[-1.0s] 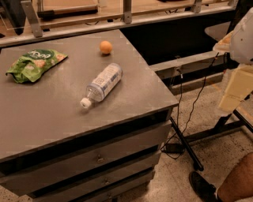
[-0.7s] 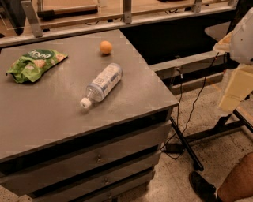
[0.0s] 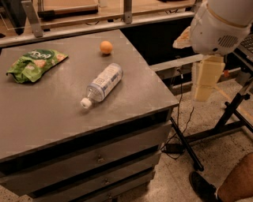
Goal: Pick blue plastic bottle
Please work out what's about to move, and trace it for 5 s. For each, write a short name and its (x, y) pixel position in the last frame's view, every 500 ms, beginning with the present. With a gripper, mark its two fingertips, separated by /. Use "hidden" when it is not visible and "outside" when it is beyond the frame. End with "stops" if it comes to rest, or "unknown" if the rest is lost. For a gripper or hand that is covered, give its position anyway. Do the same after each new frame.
clear plastic bottle with blue label: (103, 84) (103, 84) (103, 84) (103, 84) (103, 84) (103, 84) (103, 84) (103, 84) (103, 84) (104, 89) (105, 92)
robot gripper: (173, 47)/(199, 104) (133, 44)/(163, 95) (106, 42)/(138, 86) (92, 42)/(126, 80) (91, 42)/(124, 75) (95, 47)/(128, 76) (98, 54)/(133, 80) (97, 61)/(135, 85) (93, 68)/(134, 90) (99, 78)/(125, 95) (103, 83)/(120, 97)

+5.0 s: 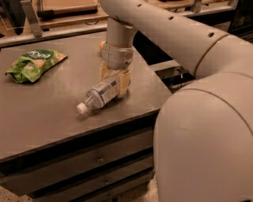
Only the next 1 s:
clear plastic bottle with blue label: (105, 92) (100, 89) (93, 84)
robot gripper: (103, 83)/(120, 97) (100, 81)/(116, 96) (96, 77)/(109, 94)

